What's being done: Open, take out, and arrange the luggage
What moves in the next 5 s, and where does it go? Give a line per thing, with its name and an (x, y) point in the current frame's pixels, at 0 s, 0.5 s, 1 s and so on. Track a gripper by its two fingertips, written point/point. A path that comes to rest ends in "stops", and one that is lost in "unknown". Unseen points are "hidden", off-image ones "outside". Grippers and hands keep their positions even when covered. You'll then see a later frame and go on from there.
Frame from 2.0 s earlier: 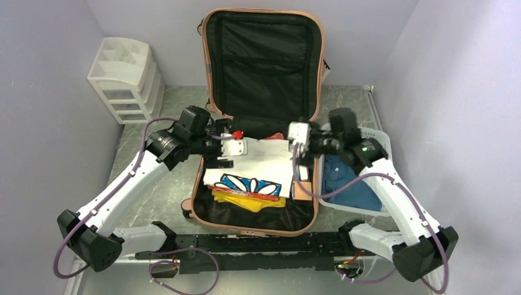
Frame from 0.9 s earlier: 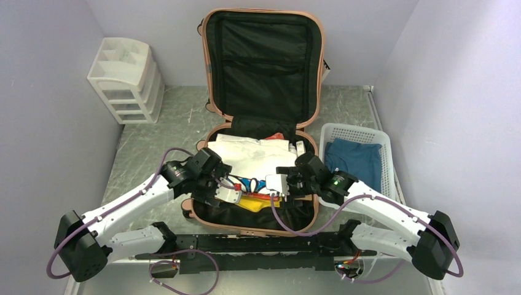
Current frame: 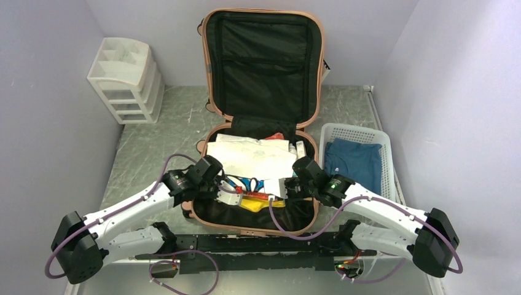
white shirt with blue flower print: (253, 165) (254, 161) (262, 155) (287, 164) (313, 173) (332, 174) (345, 173) (348, 170) (349, 168) (350, 169) (351, 172)
robot's left gripper: (212, 178)/(212, 181) (218, 173)/(218, 173) (239, 180)/(239, 181) (290, 191)/(290, 192) (331, 189)/(331, 189) (349, 197)/(349, 198) (363, 201)/(363, 201) (367, 200)/(367, 201) (368, 199)/(368, 200) (369, 198)/(371, 209) (377, 178)/(379, 200)
robot's right gripper: (280, 191)/(280, 189) (280, 177)/(280, 177) (291, 139)/(291, 138) (312, 134)/(312, 133) (336, 130)/(336, 130) (355, 142)/(355, 141) (363, 146)/(363, 146) (368, 144)/(368, 144) (370, 142)/(371, 142) (369, 146)/(382, 130) (387, 127)/(407, 108)

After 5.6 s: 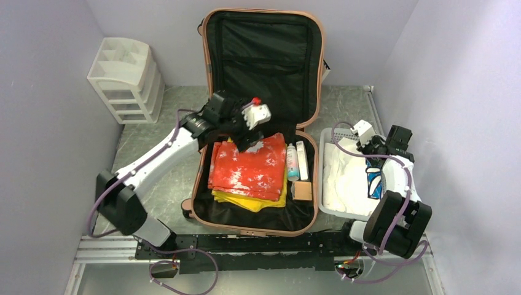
robot's left gripper: (247, 122)/(257, 144) (221, 148)/(229, 171) (219, 152)/(224, 176) (214, 161)/(219, 185) (231, 148)/(232, 174) (269, 177)/(263, 201) (280, 190)/(275, 208) (278, 192)/(278, 193) (267, 161)/(267, 161) (261, 152)/(261, 153) (261, 153)/(261, 154)
robot's right gripper: (365, 154)/(366, 153) (370, 154)/(374, 151) (312, 131)/(322, 113) (276, 164)/(284, 154) (272, 177)/(281, 168) (303, 147)/(313, 140) (317, 143)/(328, 136) (308, 150)/(318, 141) (286, 153)/(295, 152) (272, 157)/(282, 163) (264, 151)/(272, 160)

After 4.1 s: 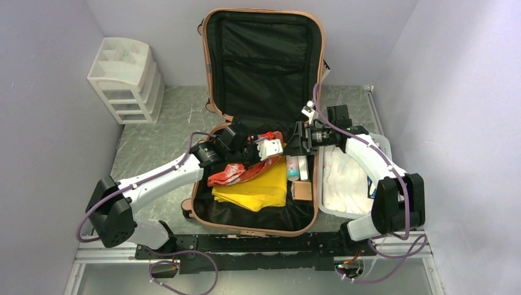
red and white tie-dye garment: (247, 161) (246, 161) (245, 161) (244, 161) (243, 162) (244, 164) (246, 165) (249, 165) (256, 164) (285, 167) (313, 176)
robot's left gripper: (265, 156)/(265, 157) (261, 153)/(261, 154) (261, 154)/(261, 155) (261, 158)/(261, 160) (261, 160)/(262, 160) (258, 139)/(262, 164) (210, 120)/(226, 142) (185, 151)/(201, 171) stops
robot's right gripper: (280, 153)/(290, 154) (270, 154)/(279, 162) (262, 151)/(271, 160) (263, 156)/(273, 165) (263, 155)/(271, 165) (262, 158)/(271, 167) (266, 166)/(270, 168) (268, 166)/(268, 166) (278, 165)/(279, 165) (313, 168)/(314, 167) (340, 179)/(341, 177)

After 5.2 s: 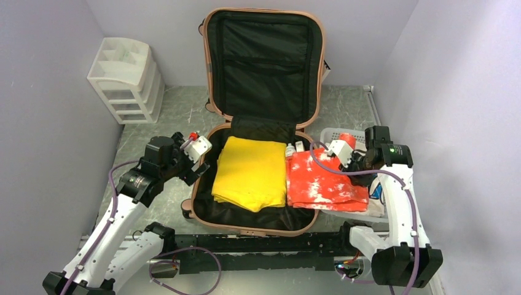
red and white tie-dye garment: (327, 179) (337, 175) (347, 171) (355, 167) (360, 169) (362, 190) (358, 193) (357, 189) (356, 185) stops
robot's right gripper: (355, 182)/(356, 181) (384, 185)/(384, 183) (378, 156)/(378, 154) (375, 144)/(375, 142) (381, 151)/(381, 149) (376, 178)/(375, 176) (370, 181)/(370, 179) (356, 159)/(356, 157) (360, 157)/(359, 155) (379, 173)/(379, 171) (384, 187)/(383, 185)

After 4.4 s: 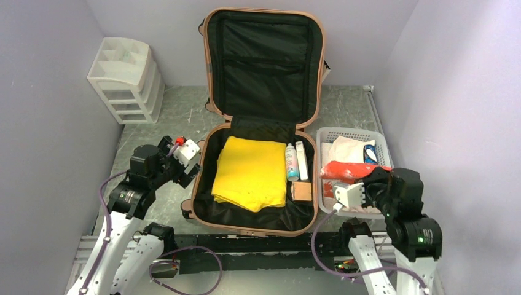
red and white tie-dye garment: (355, 182) (356, 183) (357, 185) (356, 184) (353, 176) (351, 171) (350, 168) stops
robot's right gripper: (377, 170)/(377, 168) (386, 186)/(386, 184) (376, 180)/(376, 178) (368, 169)/(368, 167) (363, 163)/(363, 161) (364, 168)/(364, 153) (363, 140)/(373, 119) (343, 152)/(343, 152) (352, 145)/(352, 145) (350, 145)/(350, 145) (356, 130)/(359, 126)

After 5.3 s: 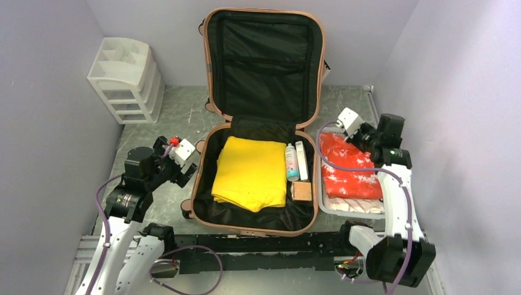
robot's right gripper: (353, 135)/(354, 134) (349, 147)/(349, 147) (349, 145)/(349, 145) (354, 136)/(354, 136) (347, 151)/(347, 151) (352, 142)/(352, 142) (348, 144)/(348, 144) (363, 176)/(369, 154) (354, 197)/(357, 174) (350, 191)/(351, 172) (354, 177)/(354, 176)

